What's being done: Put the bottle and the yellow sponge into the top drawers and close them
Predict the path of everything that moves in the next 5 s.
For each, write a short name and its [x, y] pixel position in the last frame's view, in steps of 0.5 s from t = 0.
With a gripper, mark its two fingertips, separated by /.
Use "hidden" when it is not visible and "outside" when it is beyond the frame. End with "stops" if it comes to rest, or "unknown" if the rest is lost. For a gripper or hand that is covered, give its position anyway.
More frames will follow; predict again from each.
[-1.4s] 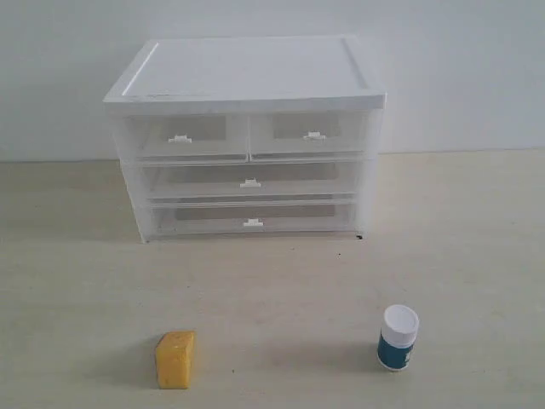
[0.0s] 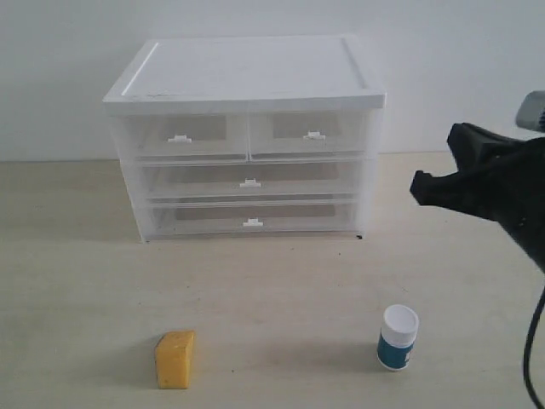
small clear plastic drawer: [307, 131] [307, 131] [307, 131] [307, 131] [307, 131] [307, 131] [307, 131] [307, 131] [307, 131] [308, 133] [312, 142]
robot's right gripper: [457, 134]/[457, 134] [359, 161]/[361, 161] [309, 161]/[359, 155] [291, 154]/[338, 152] [297, 144]/[343, 145] [296, 142]/[342, 144] [293, 150]/[340, 151] [295, 140]/[342, 140] [298, 133]/[345, 135] [304, 135]/[326, 136] [310, 157]/[333, 156]

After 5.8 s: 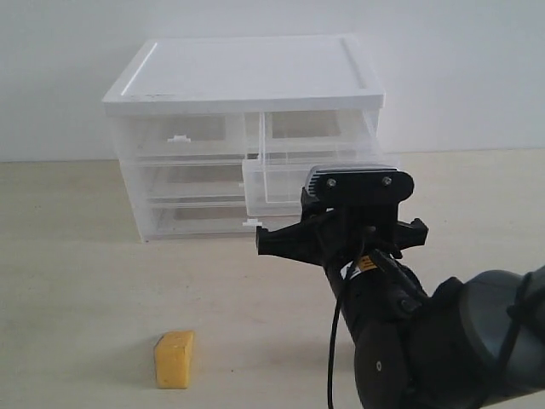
teal bottle with white cap: hidden hidden [397, 337] hidden hidden [397, 337] [397, 337] [395, 330] [390, 312] [385, 293] [368, 258]
robot's right gripper: [306, 195]/[332, 194] [297, 227]/[359, 220] [237, 337]/[277, 299] [284, 407]/[285, 405] [402, 318]/[403, 317] [377, 336]/[421, 301] [378, 350]/[420, 317] [381, 356]/[416, 329] [383, 348]/[409, 328] [388, 346]/[411, 328] [359, 249]/[368, 222]

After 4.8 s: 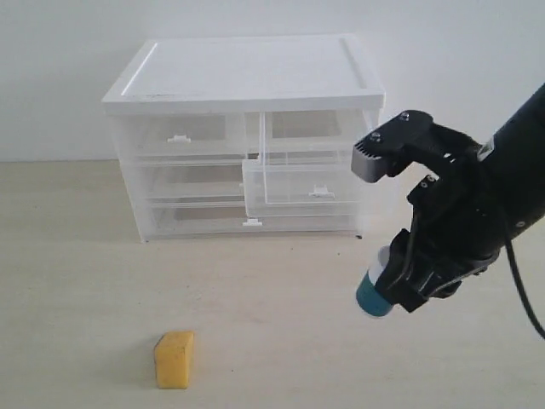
teal bottle with white cap: [381, 282] [348, 221] [314, 159] [295, 128] [319, 177] [323, 178] stops
robot's right gripper: [383, 299]/[402, 276] [335, 153]/[340, 124] [302, 133]/[308, 116] [301, 137]/[307, 121] [303, 138]/[319, 113] [306, 116]/[328, 97] [356, 102]/[357, 101] [381, 101]/[381, 101] [360, 173]/[361, 173] [348, 206]/[348, 206] [330, 204]/[330, 204]

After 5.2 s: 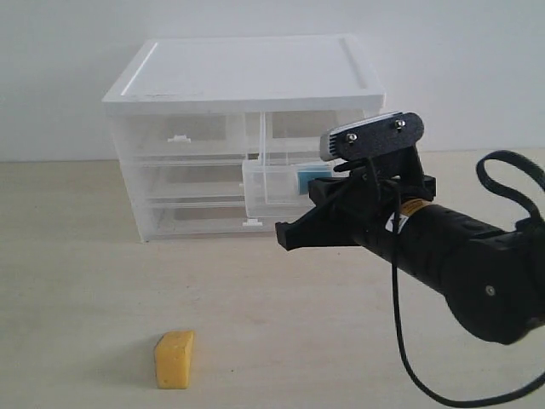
teal bottle with white cap: [324, 178] [318, 168] [321, 139] [321, 131] [320, 127] [315, 116] [315, 118] [315, 118] hidden hidden [314, 116]
small clear plastic drawer: [318, 169] [311, 162] [312, 148] [313, 144] [311, 141] [307, 131] stops
robot's right gripper: [315, 189]/[315, 189] [297, 193]/[297, 193] [319, 123]/[319, 123] [315, 173]/[315, 173] [307, 147]/[307, 147] [313, 120]/[313, 120] [323, 148]/[323, 148] [310, 162]/[310, 162] [303, 127]/[303, 127] [302, 122]/[302, 122] [445, 124]/[445, 124]

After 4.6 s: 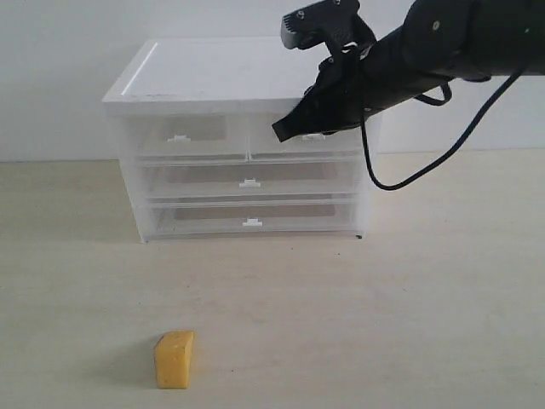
robot's right gripper: [303, 120]/[303, 120] [496, 123]/[496, 123] outside outside outside outside outside outside outside outside outside

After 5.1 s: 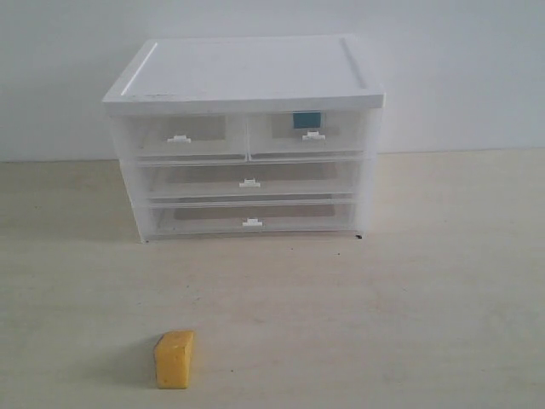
robot's left gripper: outside outside outside [52, 138]/[55, 138] [143, 163]/[147, 164] [168, 154]/[171, 154] [190, 159]/[199, 160] [173, 146]/[230, 154] [150, 131]/[205, 132] [155, 137]/[201, 138] [170, 139]/[194, 140]

